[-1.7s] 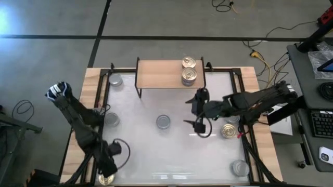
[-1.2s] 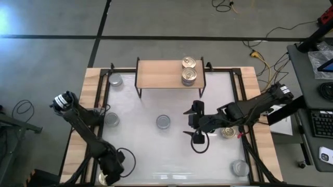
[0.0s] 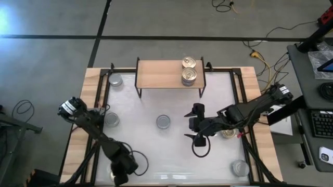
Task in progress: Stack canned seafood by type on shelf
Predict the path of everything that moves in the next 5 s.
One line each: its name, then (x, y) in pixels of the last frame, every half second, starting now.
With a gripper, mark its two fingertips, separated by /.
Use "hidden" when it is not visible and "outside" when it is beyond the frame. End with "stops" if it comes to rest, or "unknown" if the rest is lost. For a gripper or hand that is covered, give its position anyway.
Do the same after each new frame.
gold pull-tab can: (117, 175) (134, 162) (151, 149) (159, 144) (161, 147) stops
robot's left gripper: (118, 174)/(118, 174) (151, 150)/(151, 150) (144, 145)/(144, 145) (151, 135)/(151, 135) (153, 144)/(153, 144) (151, 150)/(151, 150) (151, 143)/(151, 143) (152, 148)/(152, 148) (148, 148)/(148, 148) (146, 147)/(146, 147) (149, 150)/(149, 150)
robot's right gripper: (184, 134)/(184, 118) (182, 138)/(181, 122) (180, 152)/(180, 138) (170, 153)/(173, 139) (167, 152)/(170, 138) (169, 147)/(172, 133) (168, 156)/(171, 142) (165, 153)/(168, 139) (171, 155)/(172, 141) (168, 158)/(169, 143) (165, 157)/(166, 142)

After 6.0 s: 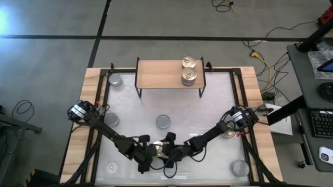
gold pull-tab can: (159, 149) (166, 139) (173, 120) (181, 86) (189, 53) (189, 55) (189, 57) stops
robot's left gripper: (154, 153)/(154, 153) (145, 150)/(145, 150) (150, 144)/(150, 144) (159, 106)/(159, 106) (158, 73)/(158, 73) (164, 67)/(164, 67) (166, 64)/(166, 64) (180, 54)/(180, 54) (188, 54)/(188, 54) (191, 56)/(191, 56) (191, 56)/(191, 56)
robot's right gripper: (157, 156)/(158, 143) (162, 155)/(163, 141) (173, 118)/(176, 103) (183, 71)/(188, 60) (187, 58)/(191, 48) (187, 59)/(191, 49) (187, 60)/(190, 50) (188, 64)/(190, 54) stops

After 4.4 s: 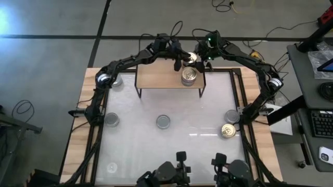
robot's left gripper: (191, 55)/(191, 55) (191, 56)/(191, 56) (190, 57)/(190, 57) (191, 57)/(191, 57) (190, 58)/(190, 58) (190, 58)/(190, 58) (190, 60)/(190, 60) (189, 62)/(189, 62) (188, 62)/(188, 62) (189, 59)/(189, 59) (185, 62)/(185, 62)
robot's right gripper: (188, 65)/(190, 55) (188, 65)/(190, 55) (187, 65)/(190, 55) (187, 63)/(190, 53) (188, 65)/(190, 55) (186, 64)/(189, 53) (187, 64)/(189, 54) (188, 66)/(190, 55) (189, 66)/(192, 56) (193, 63)/(197, 53) (198, 58)/(203, 47)

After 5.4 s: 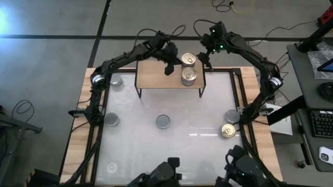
robot's left gripper: (182, 63)/(182, 63) (181, 60)/(181, 60) (181, 59)/(181, 59) (181, 57)/(181, 57) (180, 59)/(180, 59) (180, 60)/(180, 60) (180, 60)/(180, 60) (176, 62)/(176, 62) (166, 80)/(166, 80) (152, 101)/(152, 101) (137, 130)/(137, 130)
robot's right gripper: (196, 55)/(202, 45) (195, 56)/(201, 46) (195, 58)/(200, 47) (196, 58)/(201, 47) (195, 58)/(201, 47) (195, 56)/(200, 45) (195, 57)/(201, 47) (196, 56)/(201, 45) (201, 62)/(206, 50) (196, 88)/(197, 74) (189, 120)/(191, 106)

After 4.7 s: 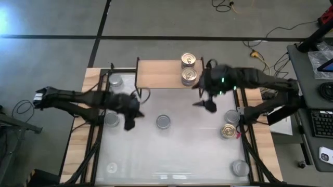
gold pull-tab can: (228, 131) (228, 131) (228, 131) (226, 131) (223, 132) (194, 138) (186, 140) (182, 141) (178, 142) stops
robot's left gripper: (144, 116)/(144, 116) (138, 138)/(138, 138) (141, 147)/(141, 147) (143, 144)/(143, 144) (141, 148)/(141, 148) (146, 150)/(146, 150) (154, 144)/(155, 145) (160, 150)/(160, 151) (159, 149)/(159, 150) (162, 149)/(162, 150) (165, 143)/(165, 144)
robot's right gripper: (192, 105)/(191, 90) (195, 119)/(202, 108) (209, 131)/(218, 121) (225, 131)/(230, 126) (226, 132)/(226, 131) (193, 138)/(193, 138) (198, 131)/(198, 131) (193, 141)/(193, 140) (188, 148)/(189, 145) (186, 152)/(189, 140) (182, 151)/(184, 138)

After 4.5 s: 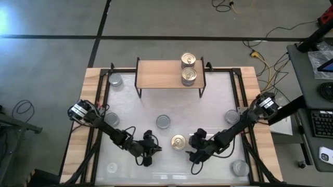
gold pull-tab can: (178, 142) (178, 142) (177, 144) (173, 146) (172, 146) (171, 141) (175, 118) (183, 86) (187, 71) stops
robot's left gripper: (162, 149)/(162, 150) (165, 143)/(165, 144) (166, 142)/(166, 142) (166, 142)/(166, 143) (165, 142)/(165, 143) (157, 142)/(157, 142) (155, 134)/(155, 134) (162, 115)/(162, 116) (167, 94)/(167, 94) (167, 92)/(167, 92) (168, 91)/(168, 91)
robot's right gripper: (186, 152)/(189, 140) (182, 151)/(184, 138) (175, 153)/(177, 139) (171, 154)/(173, 140) (169, 152)/(171, 139) (168, 153)/(170, 140) (172, 130)/(172, 116) (182, 89)/(181, 76) (187, 74)/(185, 63) (188, 76)/(187, 65) (188, 77)/(187, 66)

